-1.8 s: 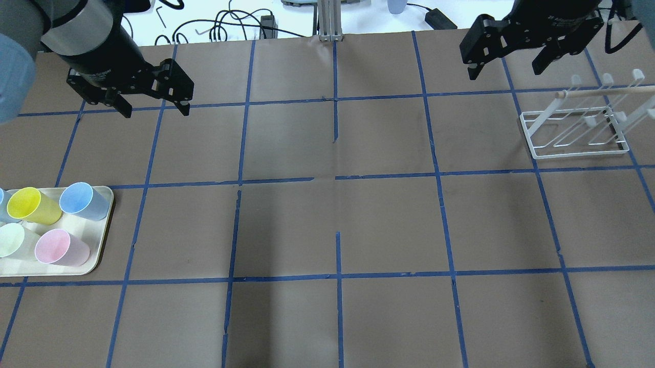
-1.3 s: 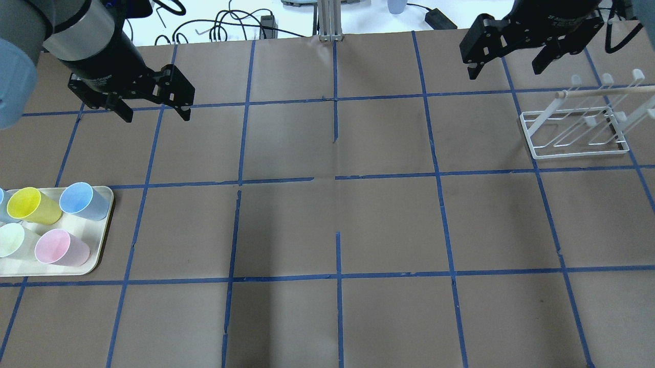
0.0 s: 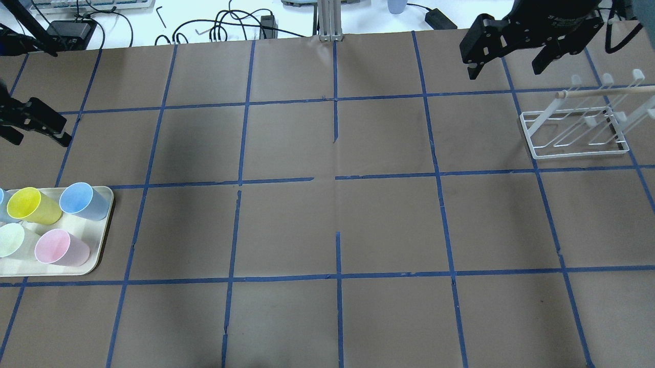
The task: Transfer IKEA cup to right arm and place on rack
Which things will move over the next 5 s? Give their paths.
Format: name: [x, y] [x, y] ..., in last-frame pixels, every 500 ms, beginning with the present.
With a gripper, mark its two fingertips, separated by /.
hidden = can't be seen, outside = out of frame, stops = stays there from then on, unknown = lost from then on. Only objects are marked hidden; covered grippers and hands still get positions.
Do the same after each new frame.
light blue plastic cup: [3, 205] [3, 205] [3, 205] [3, 205] [3, 205] [3, 205] [3, 205] [3, 205] [2, 203] [2, 201] [1, 191]
robot's left gripper: [18, 139]/[64, 141] outside/[18, 161] outside outside outside outside outside outside outside outside outside

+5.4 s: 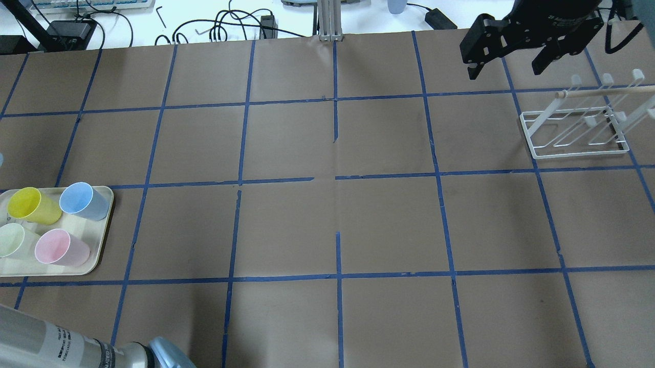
light blue plastic cup: [0, 159] [41, 119] [106, 89] [219, 79] [333, 69] [380, 76] [413, 87] [438, 93] stops
robot's left gripper: outside [2, 116]/[2, 116] [107, 97]/[107, 97] [222, 100]/[222, 100] [332, 83]/[332, 82] [379, 102]/[379, 101] [412, 110]/[412, 109] [427, 106]/[427, 105] stops
robot's right gripper: [473, 74]/[532, 70] [477, 77]/[536, 76] [509, 80]/[568, 89] [537, 78]/[589, 102] [544, 69]/[578, 113] [532, 53]/[553, 112] [513, 53]/[528, 119] [484, 71]/[504, 136] [481, 62]/[500, 128] [463, 57]/[483, 124] [453, 48]/[470, 114]

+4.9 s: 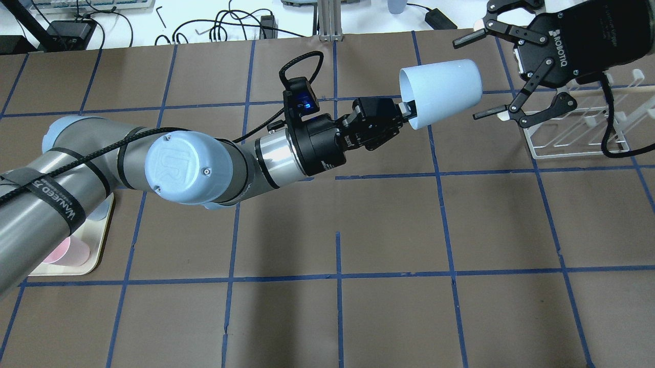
light blue plastic cup: [440, 93] [440, 93] [440, 92] [440, 89] [446, 92] [460, 98] [490, 106] [536, 112] [568, 112] [588, 107] [600, 106]
robot's left gripper: [429, 105]/[429, 104] [429, 105]/[429, 104] [429, 105]/[429, 104] [429, 105]/[430, 101] [418, 114]/[421, 88] [391, 111]/[391, 80] [339, 108]/[334, 73] [273, 114]/[269, 73] [207, 139]/[228, 109] [145, 139]/[188, 128] [147, 104]/[200, 106]
robot's right gripper: [453, 49]/[471, 115] [452, 47]/[470, 112] [450, 52]/[466, 112] [448, 61]/[461, 106] [450, 59]/[462, 105] [461, 65]/[476, 108] [493, 80]/[516, 113] [533, 93]/[565, 109] [570, 90]/[605, 92] [584, 82]/[619, 79] [592, 91]/[625, 87]

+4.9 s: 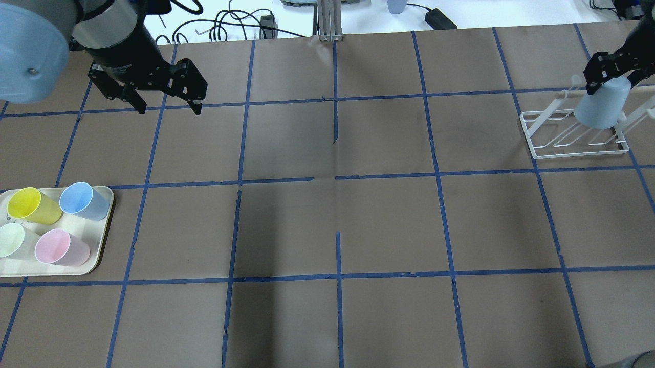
light blue plastic cup: [602, 103] [594, 116] [586, 128] [582, 135] stops
robot's left gripper: [143, 110]/[195, 110] [158, 102]/[210, 103] [154, 103]/[207, 103] [136, 104]/[188, 103] [127, 104]/[178, 102] [118, 111]/[171, 110] [117, 113]/[172, 112] [119, 110]/[173, 111] stops
robot's right gripper: [592, 89]/[625, 85] [584, 101]/[616, 98] [576, 112]/[608, 109] [575, 107]/[620, 103] [598, 91]/[649, 87] [632, 94]/outside [596, 90]/outside [502, 97]/[561, 87] [448, 100]/[506, 96] [446, 83]/[505, 82] [451, 78]/[511, 77]

